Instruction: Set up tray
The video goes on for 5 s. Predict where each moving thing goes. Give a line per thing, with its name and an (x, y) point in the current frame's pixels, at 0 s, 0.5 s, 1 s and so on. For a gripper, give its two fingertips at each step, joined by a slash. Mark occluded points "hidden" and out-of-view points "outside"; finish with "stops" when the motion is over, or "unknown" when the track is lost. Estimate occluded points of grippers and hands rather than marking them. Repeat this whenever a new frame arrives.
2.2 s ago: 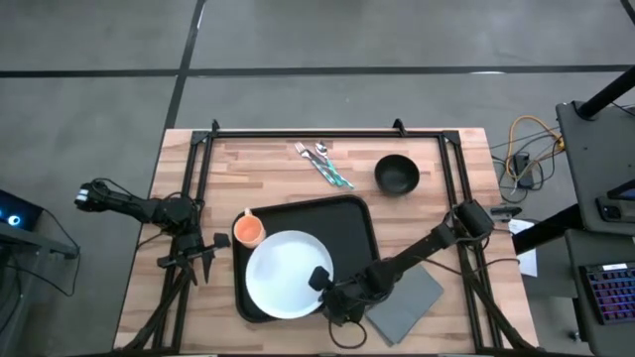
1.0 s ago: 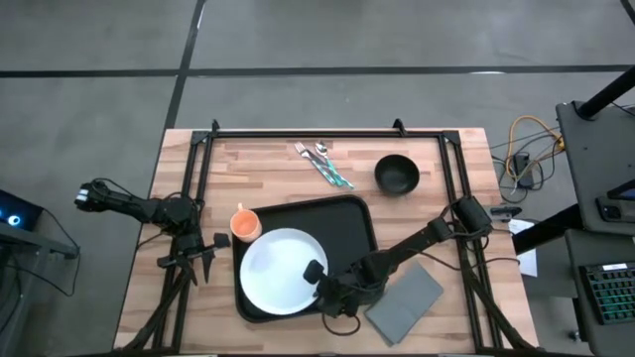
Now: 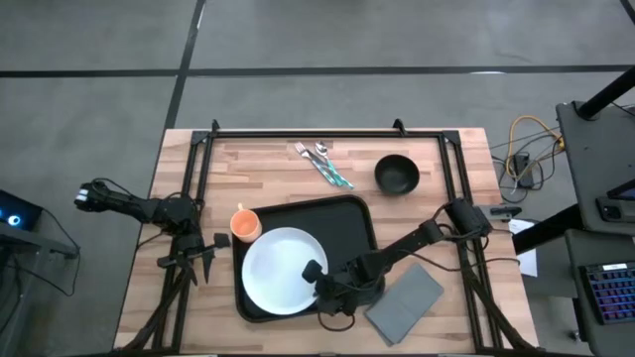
robot's right gripper: (314, 296)/(314, 296) (317, 298)/(311, 292) (322, 294)/(314, 286) (325, 290)/(319, 282) (326, 286)/(322, 277) (324, 277)/(320, 270) (320, 241)/(318, 234) (318, 203)/(318, 196) (324, 171)/(325, 165) (328, 166)/(330, 159) (330, 168)/(332, 162)

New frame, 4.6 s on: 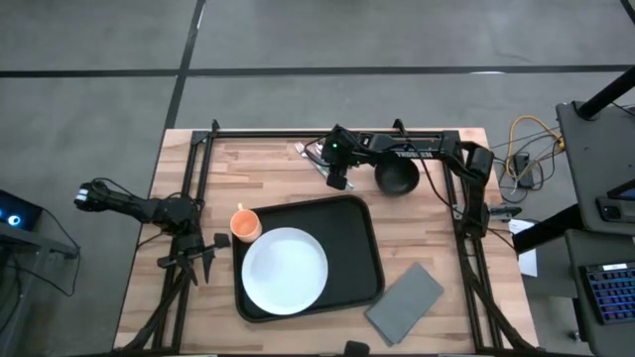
robot's right gripper: (329, 166)/(331, 159) (331, 169)/(332, 163) (331, 171)/(333, 165) (331, 175)/(333, 170) (332, 176)/(334, 171) (332, 176)/(334, 170) (335, 176)/(337, 171) (339, 184)/(341, 179) (351, 192)/(353, 186) (373, 198)/(374, 192) (382, 200)/(383, 192)

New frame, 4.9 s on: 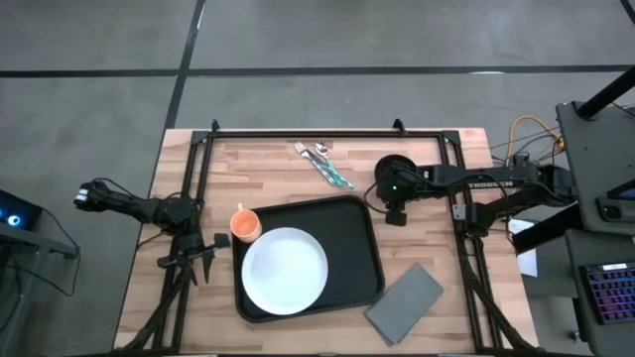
black bowl: (397, 176) (397, 176) (397, 176) (397, 176) (397, 176) (396, 174) (394, 171) (391, 167) (390, 164) (367, 178) (360, 191)
robot's right gripper: (382, 201)/(383, 193) (384, 196)/(386, 188) (388, 194)/(390, 187) (388, 199)/(389, 192) (383, 197)/(385, 191) (385, 192)/(385, 192) (385, 191)/(385, 190) (381, 187)/(381, 186) (380, 185)/(380, 185) (361, 204)/(361, 204) (358, 223)/(358, 223)

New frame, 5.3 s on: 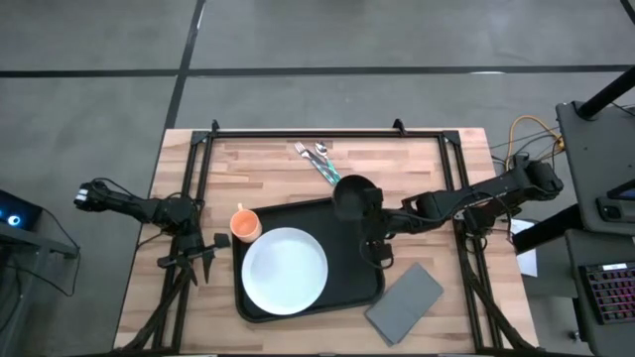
black bowl: (355, 198) (333, 208) (332, 220) (330, 233) (320, 240) (317, 245) (305, 257) (295, 264) (291, 265) (287, 266) (286, 267)
robot's right gripper: (355, 225)/(355, 225) (338, 234)/(338, 234) (339, 245)/(339, 245) (340, 256)/(340, 256) (331, 261)/(331, 261) (329, 263)/(329, 263) (320, 277)/(320, 277) (305, 278)/(305, 278) (303, 282)/(303, 282) stops

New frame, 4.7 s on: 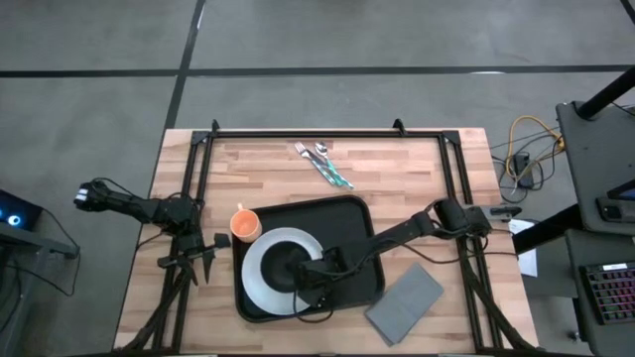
robot's right gripper: (302, 284)/(302, 284) (302, 284)/(302, 284) (302, 284)/(302, 284) (303, 286)/(299, 283) (303, 288)/(296, 282) (305, 289)/(297, 282) (310, 293)/(303, 286) (318, 292)/(312, 284) (323, 293)/(318, 286) (338, 284)/(334, 276) (359, 270)/(355, 262)

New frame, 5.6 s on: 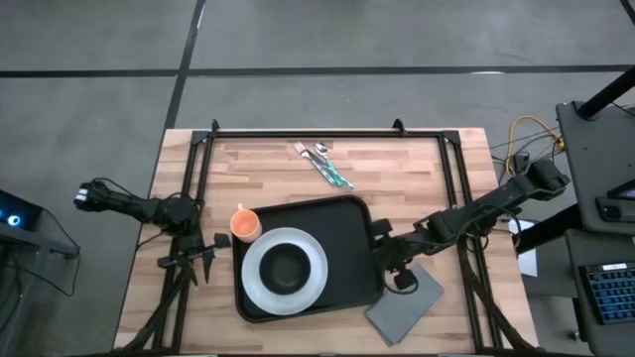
robot's right gripper: (373, 265)/(370, 258) (382, 272)/(378, 265) (394, 279)/(390, 272) (401, 284)/(395, 273) (407, 286)/(402, 277) (405, 286)/(403, 282) (402, 284)/(402, 284) (406, 282)/(406, 281) (400, 283)/(400, 283) (397, 281)/(397, 281) (394, 278)/(394, 278)

